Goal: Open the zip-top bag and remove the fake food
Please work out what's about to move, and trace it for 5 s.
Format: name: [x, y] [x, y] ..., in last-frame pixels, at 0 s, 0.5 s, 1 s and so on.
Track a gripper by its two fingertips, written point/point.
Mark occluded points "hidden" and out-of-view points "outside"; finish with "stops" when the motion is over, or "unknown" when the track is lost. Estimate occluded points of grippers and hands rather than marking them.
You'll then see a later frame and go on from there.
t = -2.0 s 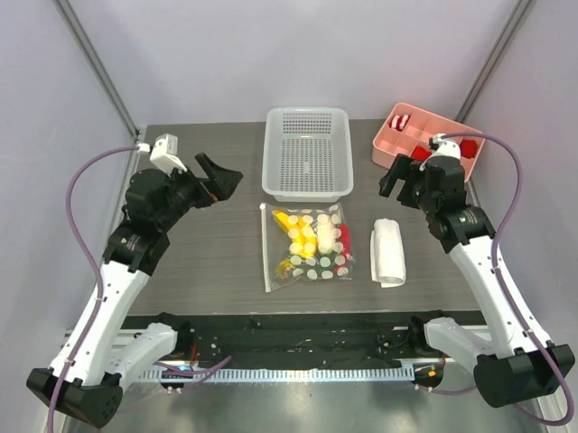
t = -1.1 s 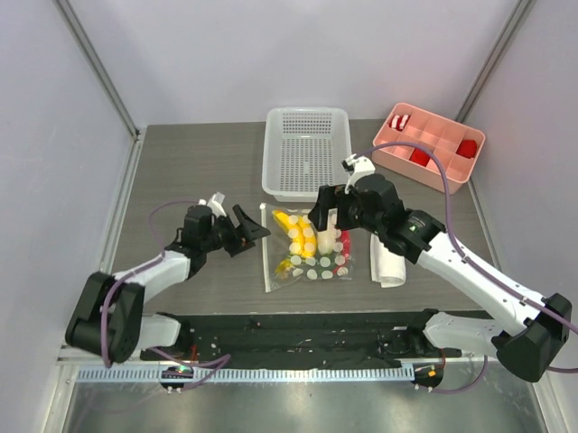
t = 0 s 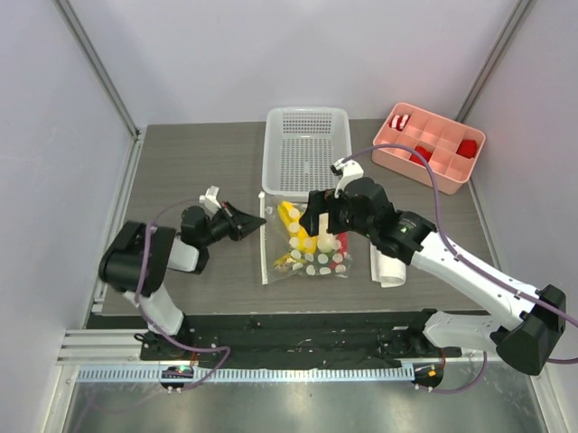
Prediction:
clear polka-dot zip-top bag: [303, 239] [292, 237] [296, 239] [284, 237] [284, 244] [284, 247] stops
yellow banana bunch: [297, 234] [284, 232] [287, 233] [283, 234] [285, 238] [285, 243] [285, 244] [281, 244] [279, 245] stops
fake green onion: [309, 257] [299, 256] [302, 262] [284, 266] [282, 270] [283, 273] [284, 274] [282, 272] stops
fake white radish with green leaves: [325, 237] [312, 238] [307, 241] [297, 243] [301, 248] [302, 250] [301, 251] [303, 256] stops
fake red chili pepper: [341, 245] [326, 244] [318, 250] [301, 257] [303, 264] [303, 267] [300, 270] [303, 278] stops
robot's left gripper: [265, 220]/[265, 220] [256, 216]/[256, 216] [275, 216]/[275, 216] [278, 208]/[278, 208] [283, 217]/[283, 217] [284, 220]/[284, 220] [284, 222]/[285, 222] [281, 208]/[291, 214] [291, 208]/[291, 208] [295, 214]/[295, 215] [295, 221]/[295, 221]
robot's right gripper: [301, 221]/[330, 213] [300, 223]/[329, 212] [299, 214]/[321, 195] [303, 202]/[317, 179] [300, 197]/[309, 174] [299, 209]/[304, 187] [298, 198]/[298, 195] [302, 201]/[302, 201] [299, 217]/[307, 199] [302, 219]/[310, 195] [294, 213]/[296, 195]

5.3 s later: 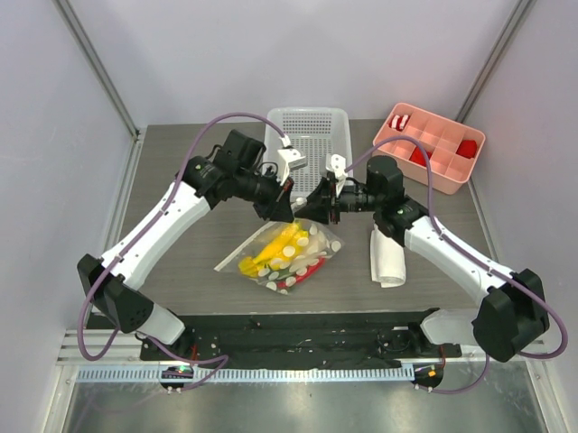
clear polka-dot zip-top bag: [284, 252] [284, 250] [284, 249] [284, 248] [290, 238] [295, 232] [295, 234] [294, 236] [293, 237] [291, 236] [255, 240]
yellow banana bunch: [277, 249] [277, 247] [277, 247] [276, 246] [283, 235] [287, 230] [287, 233] [286, 236] [285, 236] [282, 235] [249, 242]
fake green onion: [279, 272] [278, 271] [278, 271] [278, 270] [285, 261] [288, 256] [288, 256] [288, 257] [287, 258] [285, 257] [245, 260]
fake white radish with green leaves: [303, 256] [305, 256] [305, 256] [305, 256] [310, 249] [312, 244] [312, 245] [312, 248] [312, 249] [311, 249] [254, 254]
fake red chili pepper: [303, 274] [303, 275] [303, 275] [303, 276] [307, 267] [308, 262] [307, 264] [307, 266] [306, 267] [306, 267] hidden
robot's left gripper: [295, 220]/[295, 220] [290, 202]/[299, 213] [300, 196]/[306, 203] [304, 203]/[305, 203] [277, 205]/[278, 205] [238, 228]/[239, 228] [226, 238]/[247, 240] [263, 199]/[271, 206] [274, 205]/[281, 212] [279, 209]/[280, 210] [244, 214]/[244, 214]
robot's right gripper: [295, 213]/[296, 208] [296, 211]/[296, 211] [296, 213]/[296, 213] [296, 213]/[296, 213] [307, 197]/[307, 197] [315, 193]/[315, 193] [315, 197]/[315, 197] [312, 208]/[312, 208] [312, 208]/[312, 208] [310, 210]/[310, 210] [297, 207]/[312, 191]

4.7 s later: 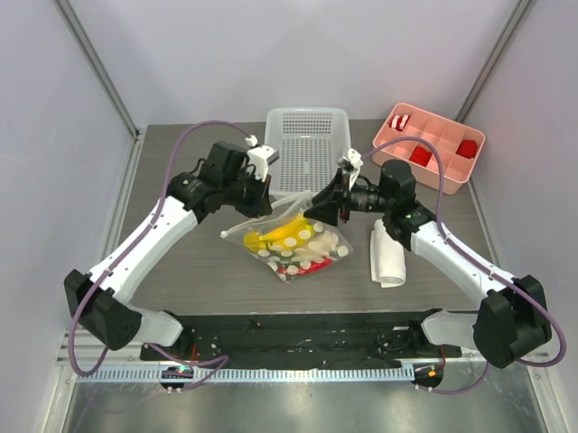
clear polka-dot zip-top bag: [290, 235] [228, 244] [211, 255] [210, 258] [210, 258] [210, 258] [210, 258] [218, 257] [236, 252] stops
yellow banana bunch: [281, 235] [224, 247] [209, 252] [209, 253] [209, 253] [209, 253] [209, 253] [222, 251] [245, 245] [249, 247] [249, 250]
fake green onion: [284, 257] [214, 263] [200, 268] [201, 269] [201, 269] [201, 269] [201, 269] [208, 266] [221, 263] [225, 263] [226, 264]
fake white radish with green leaves: [311, 249] [210, 258] [184, 265] [183, 267] [183, 267] [183, 267] [184, 267] [195, 262] [216, 254] [224, 254] [226, 254]
fake red chili pepper: [305, 267] hidden [168, 273] hidden hidden hidden hidden [182, 267] hidden hidden hidden
robot's left gripper: [271, 211]/[272, 211] [234, 211]/[234, 211] [239, 215]/[246, 215] [236, 220]/[259, 219] [232, 218]/[253, 218] [232, 224]/[245, 225] [234, 227]/[234, 227] [240, 214]/[240, 214] [256, 218]/[256, 218] [258, 218]/[258, 218] [263, 223]/[263, 223]
robot's right gripper: [304, 214]/[307, 204] [292, 196]/[315, 188] [284, 210]/[310, 208] [315, 201]/[345, 204] [336, 203]/[366, 209] [336, 204]/[366, 209] [334, 206]/[363, 211] [302, 222]/[324, 221] [267, 220]/[274, 219] [250, 243]/[262, 242] [246, 271]/[257, 261]

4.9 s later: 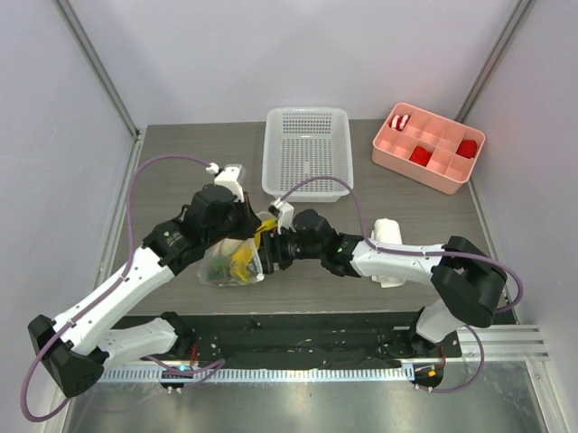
clear polka-dot zip-top bag: [237, 253] [237, 252] [243, 252] [250, 257] [251, 260] [252, 264] [262, 279] [269, 280] [273, 281] [291, 273] [290, 274]
yellow banana bunch: [248, 250] [251, 249] [256, 252] [258, 257] [258, 257] [260, 257] [268, 263] [274, 257] [279, 249] [269, 216] [258, 187]
fake green onion: [226, 264] [228, 263] [231, 264] [239, 269] [241, 271] [243, 279] [259, 302] [268, 305] [274, 306] [299, 289] [294, 290]
fake white radish with green leaves: [225, 254] [229, 254] [230, 253] [230, 259] [228, 263] [232, 270] [249, 293] [258, 296] [265, 296] [294, 282] [298, 280]
fake red chili pepper: hidden hidden hidden [219, 262] hidden [218, 269] [234, 299] [243, 304] [250, 304] hidden hidden
robot's left gripper: [260, 221]/[261, 221] [268, 222]/[268, 222] [275, 223]/[275, 223] [282, 231]/[282, 231] [284, 236]/[284, 236] [270, 227]/[270, 227] [258, 222]/[258, 222] [256, 235]/[257, 235] [246, 233]/[246, 233] [256, 236]/[256, 236] [263, 234]/[263, 234]
robot's right gripper: [247, 268]/[260, 260] [244, 263]/[259, 253] [257, 250]/[279, 253] [247, 244]/[269, 250] [246, 236]/[262, 239] [248, 243]/[263, 243] [257, 258]/[272, 252] [259, 248]/[277, 240] [268, 243]/[285, 233] [253, 205]/[273, 196] [247, 178]/[268, 171]

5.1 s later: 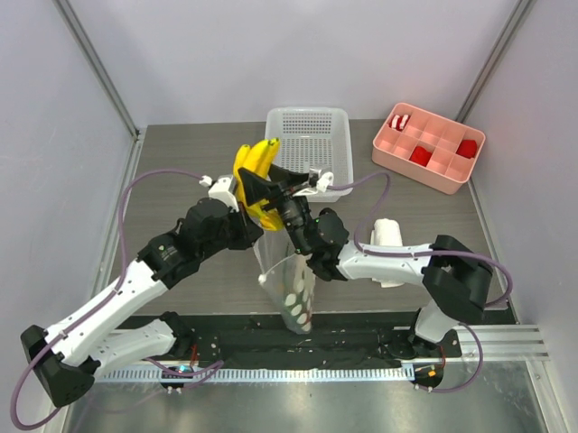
clear polka-dot zip-top bag: [289, 275] [260, 261] [247, 245] [246, 239] [253, 244] stops
yellow banana bunch: [256, 182] [269, 159] [309, 141] [321, 149] [326, 152] [331, 152] stops
fake green onion: [292, 290] [252, 271] [247, 253] [247, 249] [246, 258] [245, 257] [245, 257] [246, 259] [247, 260] [248, 257] [256, 247]
fake white radish with green leaves: [298, 281] [274, 270] [243, 249] [231, 246] [235, 246] [234, 245] [232, 244] [231, 244] [230, 244] [232, 244] [244, 244]
fake red chili pepper: hidden [275, 299] hidden hidden [221, 248] [219, 246] [217, 244] [215, 244] [213, 244] [215, 244] [224, 245]
robot's left gripper: [263, 231]/[263, 231] [242, 217]/[242, 217] [240, 209]/[240, 209] [255, 210]/[255, 210] [272, 218]/[272, 218] stops
robot's right gripper: [242, 169]/[264, 163] [267, 140]/[293, 139] [312, 124]/[335, 127] [309, 145]/[330, 145] [307, 149]/[335, 146] [307, 158]/[330, 158] [277, 226]/[283, 223] [254, 236]/[266, 232] [254, 226]/[272, 233] [254, 236]/[259, 239] [263, 223]/[264, 223]

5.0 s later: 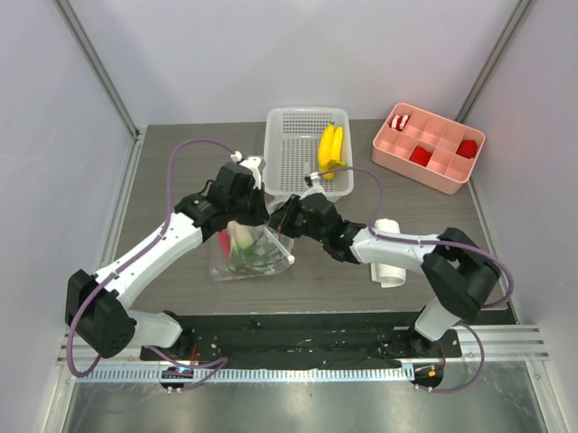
clear polka-dot zip-top bag: [252, 244] [269, 239] [291, 227] [293, 231] [293, 209] [290, 192] [285, 210] [278, 226] [283, 237] [291, 244] [298, 244]
fake green onion: [256, 246] [282, 232] [305, 221] [293, 216] [288, 190] [285, 175] [283, 204] [285, 227] [293, 247] [300, 262] [302, 262]
fake white radish with green leaves: [245, 244] [259, 238] [287, 227] [293, 227] [293, 205] [289, 191] [284, 213] [281, 227] [283, 235] [287, 240] [291, 241]
fake red chili pepper: [225, 245] [247, 253] [275, 247] [290, 251] [289, 221] [279, 197] [273, 219] [271, 228] [271, 239] [270, 247] [272, 248]
robot's left gripper: [268, 216]/[268, 216] [264, 214]/[264, 214] [262, 213]/[262, 213] [269, 215]/[269, 215] [271, 213]/[271, 213] [264, 208]/[264, 208] [251, 206]/[251, 206] [242, 205]/[242, 205] [256, 208]/[256, 208] [273, 222]/[273, 222] [293, 224]/[293, 224]
robot's right gripper: [264, 222]/[264, 222] [285, 206]/[286, 206] [321, 188]/[322, 188] [285, 196]/[286, 196] [270, 148]/[271, 148] [274, 138]/[274, 138] [275, 198]/[275, 198] [274, 233]/[274, 233] [286, 240]/[286, 240] [318, 262]/[321, 262] [312, 249]/[328, 249]

